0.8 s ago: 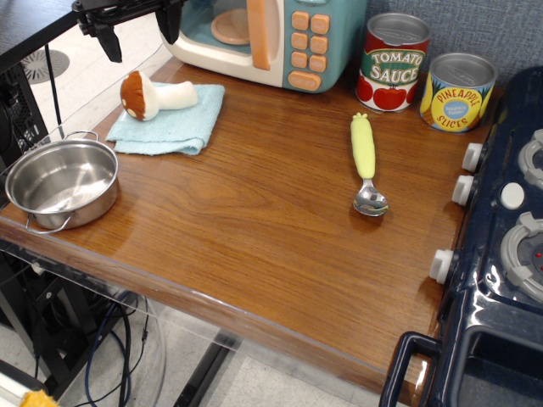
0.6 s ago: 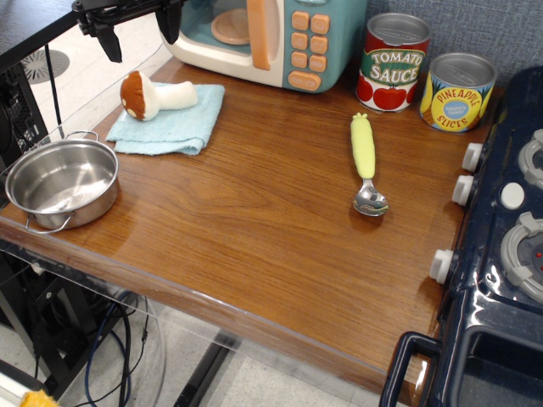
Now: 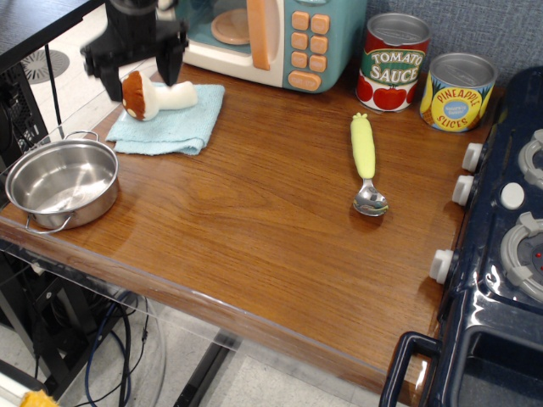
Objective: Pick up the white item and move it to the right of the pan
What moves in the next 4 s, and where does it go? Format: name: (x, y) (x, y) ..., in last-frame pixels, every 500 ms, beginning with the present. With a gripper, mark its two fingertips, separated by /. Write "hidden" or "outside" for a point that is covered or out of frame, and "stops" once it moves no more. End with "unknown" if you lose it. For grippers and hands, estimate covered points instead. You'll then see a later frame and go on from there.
white toy mushroom with brown cap: (155, 96) (155, 96) (151, 96) (148, 96) (165, 84) (196, 119) (172, 174) (156, 208) (157, 223)
black robot gripper: (116, 100)/(171, 85) (122, 114)/(170, 102) (127, 111)/(161, 102) (133, 107)/(152, 103) (150, 98)/(167, 92) (175, 133)/(193, 128) (145, 186)/(165, 182) (125, 219)/(148, 217) (115, 235)/(158, 232)

